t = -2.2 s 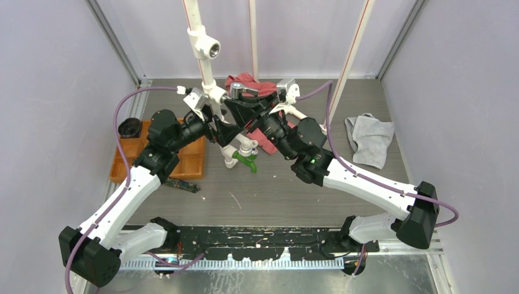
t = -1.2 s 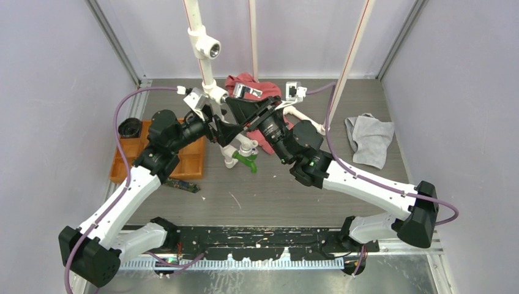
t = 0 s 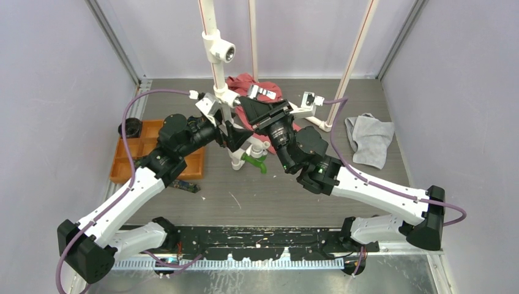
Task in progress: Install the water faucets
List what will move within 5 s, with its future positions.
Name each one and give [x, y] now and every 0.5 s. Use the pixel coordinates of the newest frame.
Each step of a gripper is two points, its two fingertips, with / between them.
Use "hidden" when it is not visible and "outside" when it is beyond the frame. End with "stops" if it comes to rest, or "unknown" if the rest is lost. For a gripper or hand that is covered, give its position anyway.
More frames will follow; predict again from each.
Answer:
chrome faucet: [255, 97] [257, 97] [257, 97] [258, 97] [260, 98] [261, 98] [263, 99] [265, 100] stops
white pipe frame: [253, 87] [254, 87] [254, 87] [255, 87] [257, 86] [258, 86] [259, 86] [261, 86] stops
green faucet: [255, 162] [256, 161] [257, 161] [257, 161] [259, 161] [260, 161] [261, 161] [263, 161] [266, 161] stops
robot's left gripper: [238, 116]/[254, 132] [238, 116]/[255, 131] [239, 115]/[256, 131] [239, 115]/[256, 131] [242, 115]/[259, 130] [243, 115]/[260, 130] [243, 115]/[260, 130] [245, 115]/[262, 131] [247, 116]/[264, 132] [249, 117]/[266, 134] [242, 114]/[260, 132]
robot's right gripper: [242, 97]/[245, 100] [241, 99]/[244, 102] [242, 100]/[245, 102] [242, 100]/[245, 103] [245, 99]/[247, 103] [247, 99]/[247, 104] [248, 98]/[247, 104] [245, 99]/[245, 110] [243, 103]/[249, 118] [246, 128]/[256, 130] [277, 172]/[285, 142]

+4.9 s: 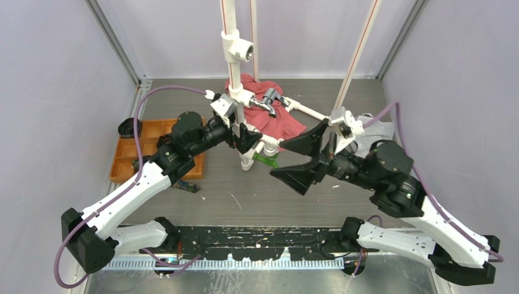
chrome faucet: [268, 102] [267, 102] [267, 102] [267, 102] [267, 102] [262, 99] [248, 92] [240, 90] stops
white pipe frame: [264, 87] [263, 87] [263, 87] [263, 87] [263, 87] [260, 85] [251, 82] [246, 80] stops
green faucet: [267, 161] [267, 161] [267, 161] [267, 161] [267, 161] [263, 159] [252, 154] [246, 151] stops
robot's left gripper: [245, 116]/[262, 133] [230, 108]/[250, 124] [225, 107]/[245, 123] [225, 108]/[244, 124] [243, 111]/[259, 125] [237, 105]/[249, 113] [222, 97]/[234, 103] [212, 92]/[230, 100] stops
robot's right gripper: [270, 168]/[278, 142] [277, 157]/[292, 120] [260, 129]/[268, 102] [264, 118]/[264, 98] [278, 125]/[276, 99] [292, 133]/[296, 105] [274, 130]/[272, 105] [251, 120]/[246, 104] [246, 108]/[243, 92] [240, 99]/[239, 83] [235, 96]/[234, 84]

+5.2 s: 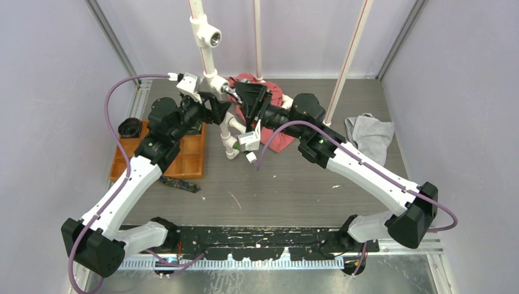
chrome faucet: [240, 90] [240, 90] [239, 90] [239, 91] [238, 93] [237, 94] [237, 94] [241, 90] [247, 81] [248, 82] [248, 86]
white pipe frame: [246, 80] [246, 80] [246, 80] [246, 80] [245, 80] [244, 80] [245, 79] [247, 76] [250, 71] stops
green faucet: [246, 151] [246, 151] [246, 151] [246, 151] [245, 151] [245, 151] [245, 151] [247, 147] [252, 140] stops
robot's left gripper: [212, 93]/[230, 101] [212, 94]/[230, 101] [212, 94]/[230, 102] [215, 94]/[233, 102] [217, 94]/[234, 102] [218, 94]/[235, 102] [218, 95]/[235, 103] [217, 98]/[233, 106] [214, 100]/[231, 108] [213, 102]/[229, 110] [215, 103]/[233, 113]
robot's right gripper: [234, 94]/[234, 84] [234, 91]/[234, 84] [233, 91]/[232, 84] [232, 93]/[233, 84] [230, 95]/[233, 85] [227, 96]/[233, 86] [226, 96]/[232, 88] [232, 87]/[237, 84] [239, 78]/[242, 80] [232, 83]/[238, 91] [248, 90]/[262, 93]

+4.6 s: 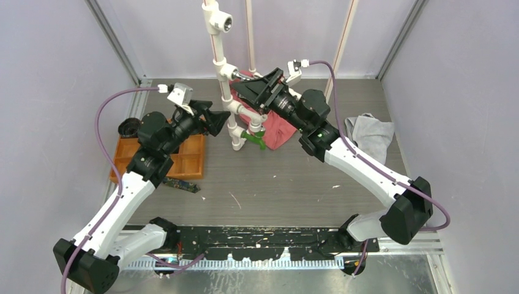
chrome faucet: [247, 84] [248, 87] [248, 88] [247, 90] [235, 109] [232, 112] [232, 112] [232, 112] [228, 109] [224, 107] [223, 106]
white pipe frame: [250, 71] [251, 73] [250, 74] [250, 75] [238, 83] [235, 85] [235, 85] [235, 85] [233, 84] stops
green faucet: [255, 139] [255, 140] [255, 140] [255, 141] [246, 157] [244, 159] [244, 159] [244, 159] [241, 157] [238, 155] [238, 154]
robot's left gripper: [213, 102]/[229, 110] [219, 103]/[237, 112] [229, 93]/[244, 98] [232, 92]/[239, 95] [218, 110]/[226, 113] [216, 113]/[224, 116] [216, 113]/[224, 116] [217, 112]/[225, 116] [212, 109]/[220, 112] stops
robot's right gripper: [233, 84]/[239, 94] [263, 88]/[280, 89] [289, 89]/[312, 87] [278, 96]/[305, 84] [271, 132]/[286, 99] [244, 139]/[249, 109] [249, 117]/[245, 102] [247, 115]/[237, 106] [243, 116]/[232, 108] [240, 106]/[228, 97] [231, 113]/[217, 104]

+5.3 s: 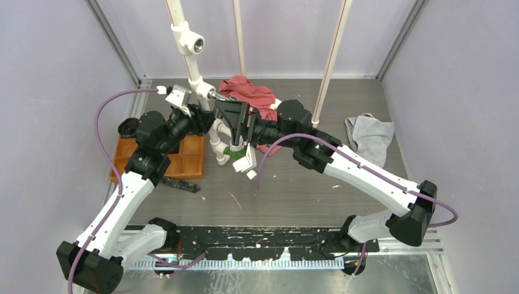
chrome faucet: [223, 106] [223, 105] [225, 103] [224, 102] [223, 102] [223, 102] [223, 100] [224, 96] [228, 90] stops
robot's right gripper: [226, 111]/[215, 103] [219, 101]/[215, 98] [219, 102]/[215, 99] [221, 107]/[215, 103] [217, 108]/[213, 105] [217, 110]/[212, 106] [213, 112]/[212, 101] [210, 101]/[217, 88] [220, 84]/[227, 81] [222, 78]/[227, 83] [250, 66]/[267, 68]

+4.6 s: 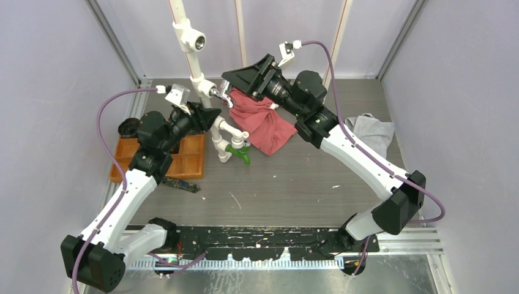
chrome faucet: [229, 91] [229, 91] [230, 91] [230, 91] [230, 91] [229, 92] [228, 94] [227, 98] [226, 102] stops
robot's right gripper: [224, 74]/[230, 80] [255, 63]/[274, 63] [237, 110]/[253, 73] [235, 113]/[233, 97] [231, 100]/[221, 91] [229, 85]/[226, 80] [227, 94]/[228, 85] [221, 107]/[225, 97] [216, 110]/[220, 106] [224, 110]/[232, 97] [244, 120]/[261, 84]

